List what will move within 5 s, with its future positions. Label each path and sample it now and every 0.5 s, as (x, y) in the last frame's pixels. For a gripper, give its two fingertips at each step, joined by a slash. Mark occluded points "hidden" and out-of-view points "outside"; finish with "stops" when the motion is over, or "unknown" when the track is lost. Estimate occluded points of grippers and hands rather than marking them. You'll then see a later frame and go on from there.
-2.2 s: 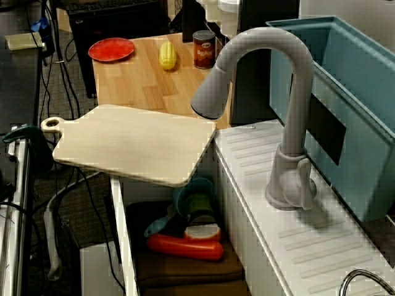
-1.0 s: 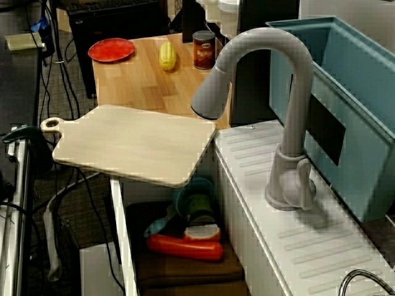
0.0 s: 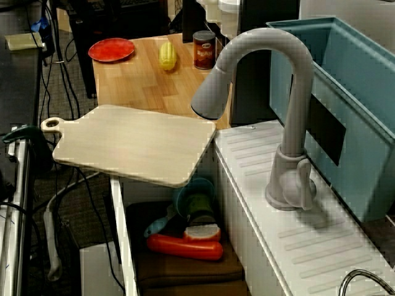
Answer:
black robot gripper: (101, 16)/(118, 12) (113, 27)/(134, 24) (124, 37)/(149, 36) (135, 44)/(161, 44) (146, 49)/(172, 49) (150, 53)/(176, 53) (154, 55)/(180, 55) (158, 55)/(183, 55) (159, 53)/(180, 54) (158, 54)/(178, 54) (152, 56)/(171, 56)

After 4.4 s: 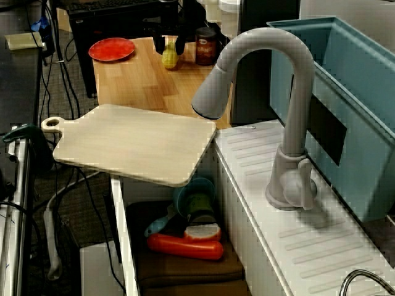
yellow toy corn cob: (170, 54) (163, 57) (154, 59) (145, 57) (139, 54) (140, 58) (145, 56) (146, 60) (147, 66) (146, 72) (142, 79)
black robot gripper: (160, 53)/(180, 54) (153, 55)/(172, 56) (145, 56)/(164, 57) (135, 55)/(155, 56) (130, 51)/(150, 52) (131, 53)/(149, 57) (137, 52)/(151, 57) (140, 55)/(151, 62) (142, 62)/(149, 71) (142, 68)/(146, 78) (140, 75)/(139, 86)

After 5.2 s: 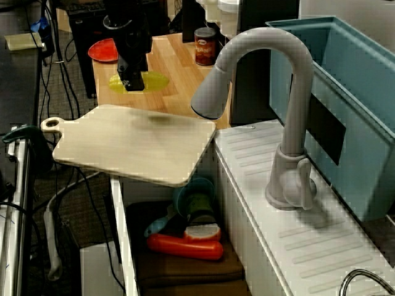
yellow toy corn cob: (139, 83) (127, 95) (124, 105) (133, 113) (143, 124) stops
black robot gripper: (138, 78)/(135, 90) (127, 91)/(122, 104) (125, 102)/(118, 115) (136, 109)/(129, 122) (146, 119)/(139, 133) (148, 114)/(138, 134) (147, 110)/(135, 134) (141, 88)/(132, 109) (136, 67)/(130, 85) (143, 58)/(140, 75) (144, 52)/(145, 69)

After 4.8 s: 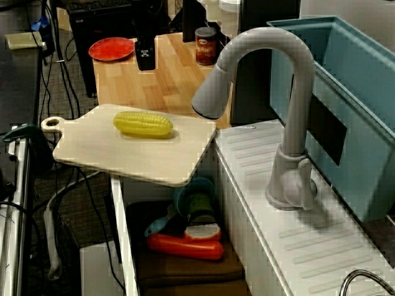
black robot gripper: (147, 53)/(147, 70) (141, 51)/(141, 67) (135, 47)/(136, 62) (128, 38)/(131, 52) (119, 29)/(122, 42) (113, 21)/(114, 33) (117, 20)/(119, 33) (124, 18)/(127, 29) (132, 15)/(135, 26) (141, 11)/(144, 22) (153, 8)/(156, 18)

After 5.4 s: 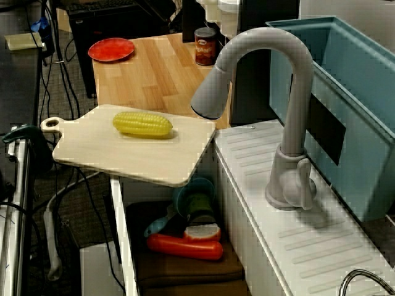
black robot gripper: (165, 9)/(170, 18) (178, 4)/(183, 13) (192, 1)/(198, 9) (197, 0)/(203, 6) (196, 0)/(202, 6) outside outside outside outside outside outside

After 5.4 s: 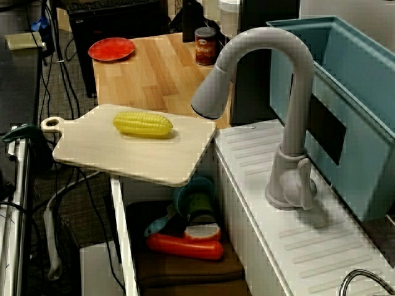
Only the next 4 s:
black robot gripper: outside outside outside outside (190, 0)/(196, 4) (196, 0)/(202, 6) (200, 0)/(206, 7) (203, 3)/(210, 12) (208, 6)/(215, 15)

